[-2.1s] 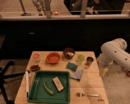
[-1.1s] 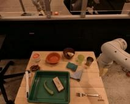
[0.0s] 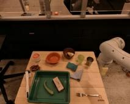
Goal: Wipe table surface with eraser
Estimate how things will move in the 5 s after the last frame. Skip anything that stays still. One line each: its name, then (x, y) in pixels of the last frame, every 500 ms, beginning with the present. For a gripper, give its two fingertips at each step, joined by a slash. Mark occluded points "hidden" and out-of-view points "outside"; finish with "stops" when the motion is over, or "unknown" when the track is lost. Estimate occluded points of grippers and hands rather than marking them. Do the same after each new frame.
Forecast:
robot's right gripper: (102, 75)/(98, 61) (107, 76)/(103, 62) (98, 81)/(95, 66) (96, 82)/(94, 67) (95, 84)/(93, 68) (86, 88)/(86, 71) (75, 89)/(78, 73) (72, 89)/(74, 73) (71, 89)/(74, 73) (64, 92)/(68, 76) (56, 91)/(61, 77)

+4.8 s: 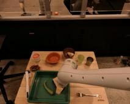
wooden block eraser: (59, 84) (59, 84) (59, 84) (59, 84) (58, 84) (57, 83) (57, 82) (59, 78) (65, 74) (72, 73) (74, 73)
robot's right gripper: (58, 92)/(63, 77) (53, 89)/(59, 76) (54, 89)/(61, 76) (55, 90)/(62, 78) (56, 88)/(60, 81) (58, 84)/(58, 83) (57, 81)/(57, 81) (59, 78)/(59, 77) (65, 74)/(66, 73) (74, 72)/(75, 72) (75, 72)/(75, 71)

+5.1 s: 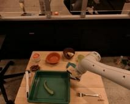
wooden block eraser: (74, 73) (77, 73) (89, 74) (95, 81) (93, 82) (93, 82) (96, 82) (94, 82) (94, 80) (95, 79) (95, 81)
robot's right gripper: (75, 72)/(75, 72) (78, 72)/(79, 72) (89, 74)/(90, 73) (95, 80)/(96, 79) (93, 81)/(93, 81) (93, 81)/(93, 81) (96, 81)/(96, 81) (92, 82)/(92, 82) (94, 82)/(95, 82) (95, 79)/(96, 78) (91, 79)/(92, 78)

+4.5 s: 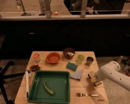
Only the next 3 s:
wooden block eraser: (95, 79) (95, 81) (96, 83) (96, 85) (94, 85) (92, 86) (91, 87)
robot's right gripper: (95, 79)/(96, 78) (91, 79)/(92, 78) (91, 84)/(92, 84) (96, 84)/(97, 84) (94, 82)/(95, 81) (89, 84)/(89, 84) (95, 86)/(95, 86)

